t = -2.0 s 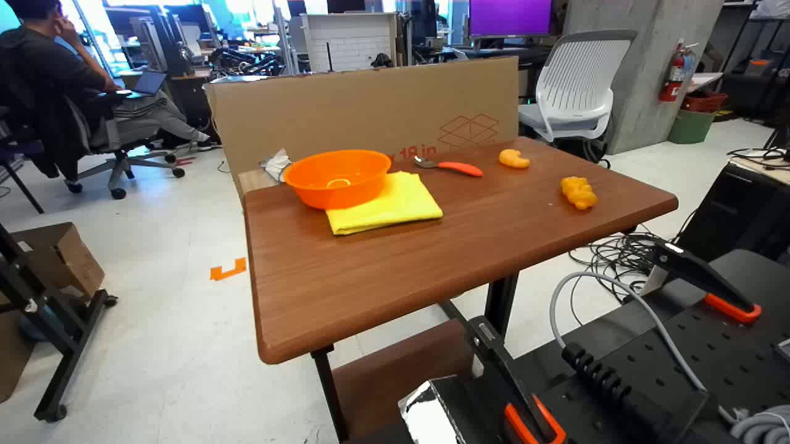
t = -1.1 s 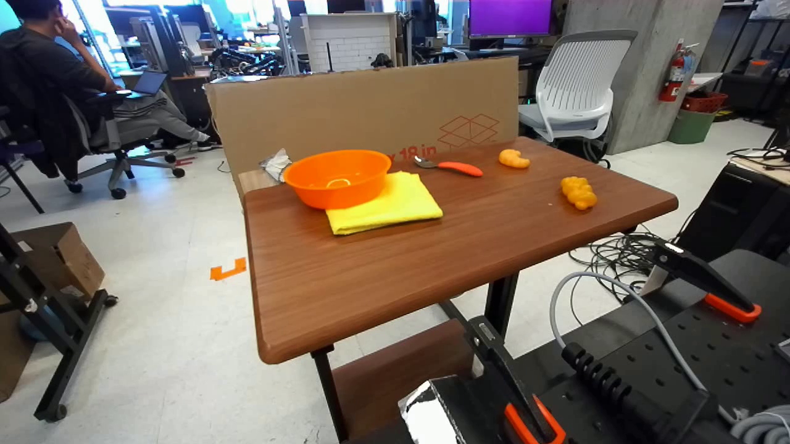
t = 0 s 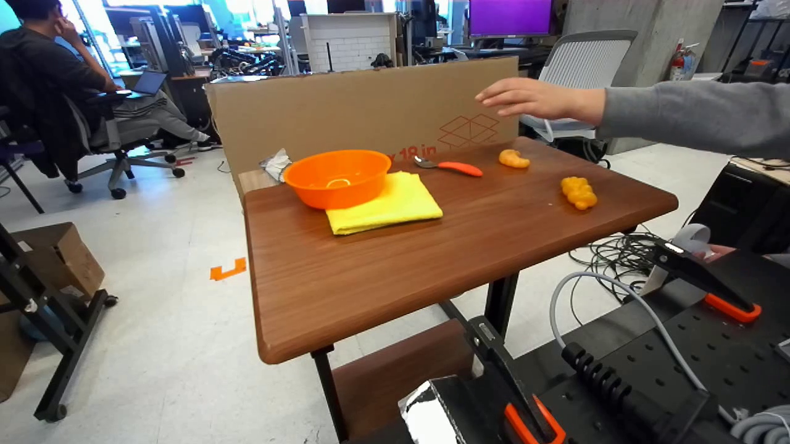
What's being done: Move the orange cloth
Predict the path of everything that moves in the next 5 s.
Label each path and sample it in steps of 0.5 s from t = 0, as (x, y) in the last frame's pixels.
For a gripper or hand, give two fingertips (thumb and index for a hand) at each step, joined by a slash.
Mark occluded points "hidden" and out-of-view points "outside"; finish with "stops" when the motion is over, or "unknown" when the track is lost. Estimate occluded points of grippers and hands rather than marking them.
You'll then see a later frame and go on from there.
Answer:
orange bowl: (337, 179) (339, 179) (375, 174) (499, 118) (558, 133) (539, 142) stops
hand on the left: (499, 112)/(480, 102) (416, 153)/(387, 143) (422, 162)/(409, 160) (542, 106)/(530, 106) (606, 125)/(595, 119) (604, 138)/(590, 122) outside outside outside outside outside
hand on the right: (699, 245)/(690, 258) (662, 247)/(644, 263) (655, 245)/(637, 263) (666, 238)/(649, 253) (679, 226)/(663, 241) (700, 218)/(679, 233) (746, 213)/(713, 229) outside outside outside outside

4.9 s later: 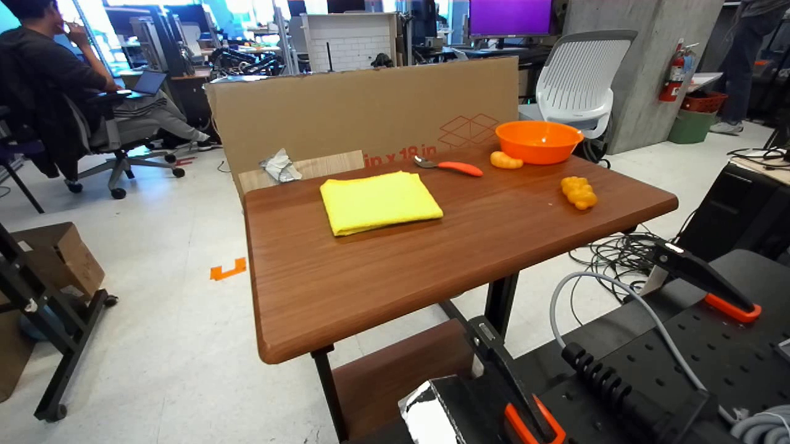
folded yellow cloth: (380, 202) (380, 202) (380, 202) (380, 202) (380, 202) (380, 202) (386, 200) (392, 197) (409, 191) (438, 186) (461, 187)
gripper: outside outside (559, 96)/(486, 93) (491, 122)/(421, 121) (439, 147)/(373, 146) (407, 178)/(346, 178) (401, 201)/(345, 203) (406, 198)/(351, 202) (426, 191)/(374, 195) (464, 198)/(414, 204) (474, 197)/(425, 204)

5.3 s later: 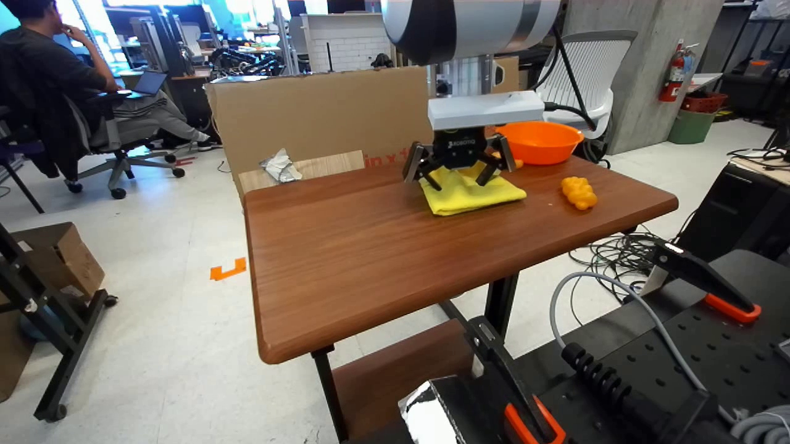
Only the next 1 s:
folded yellow cloth: (470, 189) (508, 189) (530, 187)
lumpy orange toy food: (578, 192) (580, 192) (602, 190)
gripper: (484, 197)/(434, 205) (521, 197)/(473, 204) (541, 194)/(493, 201)

